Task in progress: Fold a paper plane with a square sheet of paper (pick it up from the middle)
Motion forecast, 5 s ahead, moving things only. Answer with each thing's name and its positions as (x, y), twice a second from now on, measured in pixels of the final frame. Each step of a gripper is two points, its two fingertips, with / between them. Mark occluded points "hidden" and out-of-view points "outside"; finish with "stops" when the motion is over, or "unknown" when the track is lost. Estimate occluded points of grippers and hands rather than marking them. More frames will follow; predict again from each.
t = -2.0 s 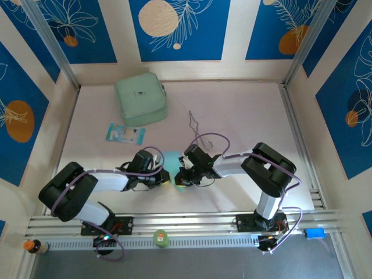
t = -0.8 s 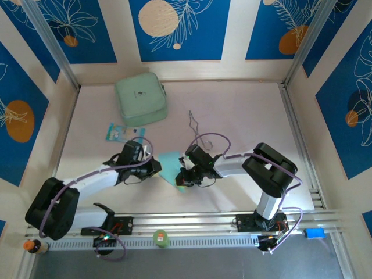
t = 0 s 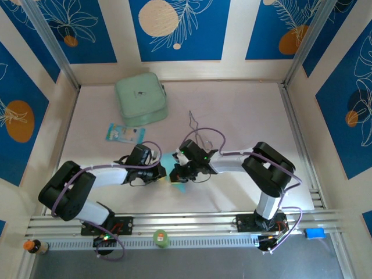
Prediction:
robot's left gripper: (165, 175)/(165, 175) (165, 175)/(165, 175) (164, 176)/(164, 176) (158, 178)/(159, 177) (148, 176)/(154, 173) (146, 179)/(153, 174) (148, 180)/(155, 176) (151, 175)/(159, 169) (156, 170)/(162, 164) (161, 162)/(161, 162) (160, 161)/(160, 161)
robot's right gripper: (171, 181)/(171, 181) (174, 187)/(174, 187) (188, 194)/(189, 194) (181, 179)/(188, 178) (175, 174)/(182, 172) (172, 173)/(177, 172) (172, 173)/(173, 173) (174, 170)/(175, 170) (176, 170)/(176, 170) (178, 169)/(184, 168) (168, 182)/(174, 174)

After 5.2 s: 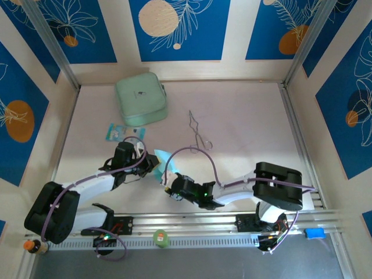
robot's left gripper: (160, 162)/(160, 161) (159, 163)/(160, 162) (160, 163)/(160, 163) (160, 164)/(160, 163) (160, 164)/(161, 163) (159, 165)/(161, 162) (160, 163)/(160, 163) (160, 163)/(160, 163) (160, 163)/(160, 163) (154, 165)/(159, 160) (152, 165)/(157, 160)
robot's right gripper: (169, 184)/(174, 176) (172, 180)/(174, 176) (172, 179)/(175, 176) (173, 180)/(177, 176) (175, 179)/(177, 177) (176, 177)/(176, 177) stops

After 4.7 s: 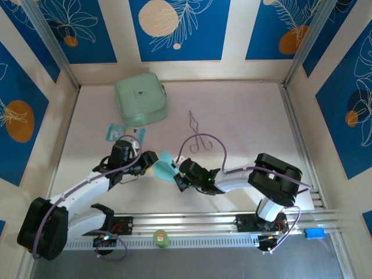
robot's left gripper: (153, 164)/(158, 158) (153, 166)/(157, 160) (153, 165)/(158, 161) (161, 162)/(162, 160) (170, 163)/(170, 163) (171, 160)/(171, 160) (172, 164)/(172, 164) stops

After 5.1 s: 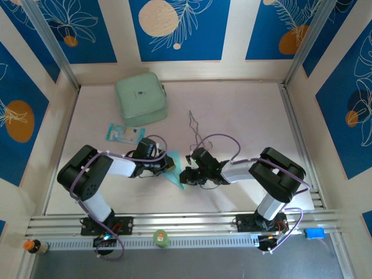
robot's right gripper: (180, 180)/(181, 180) (181, 183)/(183, 183) (183, 185)/(184, 185) (183, 187)/(184, 187) (184, 190)/(185, 190) (185, 191)/(187, 191) (175, 178)/(175, 178) (172, 181)/(172, 181) (175, 184)/(175, 184) (180, 191)/(180, 191) (183, 186)/(183, 186)

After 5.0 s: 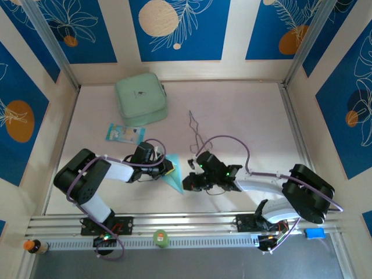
robot's left gripper: (173, 168)/(173, 168) (173, 168)/(173, 168) (173, 168)/(173, 168) (172, 165)/(172, 165) (174, 173)/(174, 173) (174, 173)/(174, 173) (174, 173)/(174, 173) (173, 173)/(173, 173) (174, 173)/(174, 173) (170, 167)/(170, 167) (163, 158)/(163, 158)
robot's right gripper: (183, 186)/(183, 186) (173, 177)/(173, 177) (178, 180)/(178, 180) (177, 180)/(177, 180) (178, 179)/(178, 179) (172, 180)/(172, 180) (178, 184)/(179, 184) (175, 178)/(175, 178) (177, 181)/(177, 181) stops

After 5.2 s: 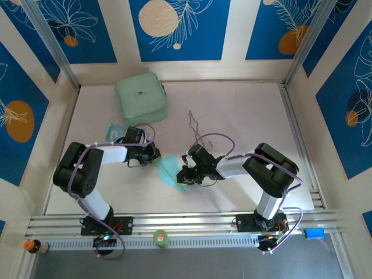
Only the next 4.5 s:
robot's left gripper: (160, 156)/(160, 156) (160, 148)/(160, 148) (173, 166)/(173, 166) (173, 169)/(173, 169) stops
robot's right gripper: (178, 182)/(178, 182) (178, 182)/(178, 182) (179, 182)/(179, 182) (176, 178)/(176, 178) (179, 182)/(179, 182) (187, 189)/(187, 189) (193, 194)/(193, 194) (183, 190)/(183, 190) (192, 190)/(192, 190) (177, 178)/(177, 179)

